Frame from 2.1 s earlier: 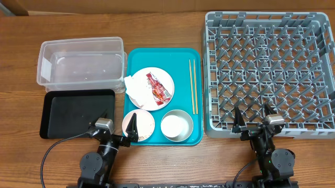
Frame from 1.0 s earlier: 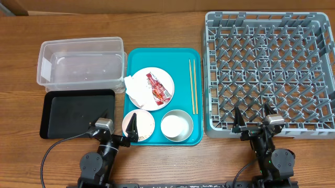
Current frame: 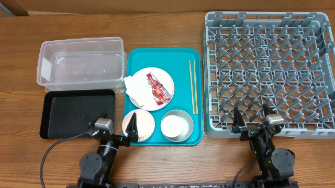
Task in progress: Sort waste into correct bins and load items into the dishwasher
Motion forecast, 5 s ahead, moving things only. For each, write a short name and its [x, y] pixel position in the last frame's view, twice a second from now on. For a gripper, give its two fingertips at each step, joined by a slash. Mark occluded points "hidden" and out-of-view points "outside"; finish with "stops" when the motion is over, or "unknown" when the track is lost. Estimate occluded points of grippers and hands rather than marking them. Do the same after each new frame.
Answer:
white cup: [172, 126] [172, 126] [172, 126] [172, 126] [175, 110] [178, 95] [181, 87] [182, 92] [242, 98] [228, 115] [221, 116]
robot's left gripper: [109, 110]/[135, 114] [113, 105]/[140, 117] [115, 88]/[143, 95] [152, 110]/[167, 112] [165, 122]/[166, 122] [166, 91]/[166, 91] [174, 87]/[174, 87] [178, 90]/[179, 91] [158, 89]/[172, 90] [154, 90]/[170, 91] [152, 95]/[169, 97]
robot's right gripper: [236, 108]/[263, 104] [230, 115]/[253, 104] [233, 95]/[258, 92] [224, 89]/[248, 91] [224, 92]/[248, 95] [221, 93]/[243, 94] [187, 111]/[196, 88] [183, 104]/[188, 90] [238, 105]/[255, 109] [223, 113]/[240, 119] [212, 96]/[238, 105]

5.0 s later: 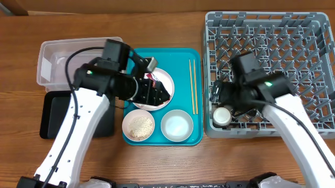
grey bowl: [177, 125] [177, 125] [178, 115] [180, 102] [178, 95] [176, 105] [180, 121] stops
robot's left gripper: [152, 95]/[169, 97] [159, 115]/[174, 117] [163, 121]/[163, 121] [163, 90]/[163, 90] [166, 94]/[166, 94] [166, 107]/[166, 107] [155, 116]/[171, 118] [131, 94]/[150, 91] [139, 86]/[139, 86] [93, 64]/[111, 58] [140, 81]/[159, 78]
robot's right gripper: [212, 96]/[238, 105] [223, 82]/[250, 90] [222, 83]/[249, 92] [204, 91]/[229, 88] [193, 91]/[214, 90] [196, 90]/[219, 85] [197, 94]/[221, 89] [198, 94]/[222, 90] [198, 96]/[223, 91] stops

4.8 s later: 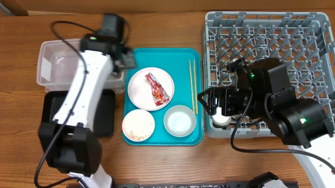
red wrapper: [158, 89] [158, 90] [133, 78] [96, 71] [102, 71] [106, 70] stops
pink bowl: [138, 125] [138, 125] [138, 125] [138, 125] [138, 125] [138, 125] [137, 123] [108, 98] [99, 99] [96, 97] [96, 96]
white rice: [140, 127] [140, 127] [140, 127] [140, 127] [140, 127] [140, 127] [138, 126] [106, 103] [97, 113] [92, 119] [91, 119]
robot's left gripper: [117, 69]/[135, 64] [152, 91]/[166, 89] [154, 97]/[154, 97] [89, 68]/[105, 60] [128, 88]/[141, 86] [147, 116]/[156, 114] [153, 120]/[153, 120] [115, 91]/[115, 91] [98, 93]/[98, 93] [93, 91]/[93, 91] [93, 92]/[93, 92]

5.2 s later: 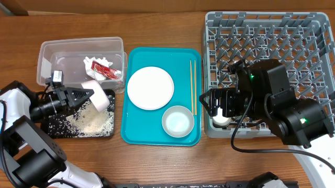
pink bowl: [96, 96] [100, 96] [107, 100] [125, 119] [138, 123] stops
robot's left gripper: [93, 91]/[93, 91] [97, 91]/[97, 91] [107, 95]/[107, 95] [140, 120]/[140, 120] [143, 122]/[150, 121] [142, 93]/[157, 93] [131, 91]/[151, 91] [109, 86]/[144, 86] [112, 60]/[147, 71] [109, 89]/[140, 103] [116, 107]/[143, 119]

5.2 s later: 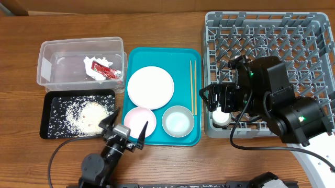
grey bowl: [178, 121] [178, 121] [178, 121] [178, 121] [176, 120] [187, 106] [223, 74] [259, 57] [278, 61] [271, 63] [273, 57]
robot's left gripper: [121, 109]/[147, 122] [122, 109]/[147, 122] [122, 109]/[147, 122] [122, 109]/[147, 122] [122, 109]/[147, 122] [91, 109]/[120, 112] stops
robot's right gripper: [201, 93]/[226, 89] [200, 93]/[226, 89] [194, 96]/[219, 91] [178, 117]/[199, 108] [184, 114]/[193, 109] [187, 115]/[187, 115] [214, 78]/[214, 78] [291, 69]/[291, 69] [281, 74]/[281, 74] [283, 68]/[283, 68] [282, 62]/[282, 62]

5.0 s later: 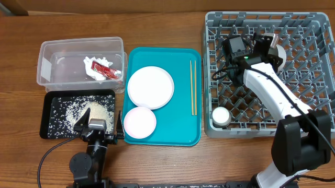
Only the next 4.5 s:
grey bowl: [273, 57] [272, 60] [263, 64] hidden [247, 82] stops
pink bowl: [140, 123] [140, 123] [140, 123] [140, 123] [140, 123] [143, 127] [224, 100] [304, 72] [313, 77] [299, 70]
robot's right gripper: [282, 62]/[282, 62] [281, 64]/[281, 64] [268, 68]/[270, 68] [221, 75]/[236, 76] [154, 107]/[167, 105] [160, 125]/[160, 125] [233, 68]/[233, 68] [321, 74]/[322, 74] [322, 86]/[323, 86] [308, 81]/[308, 81]

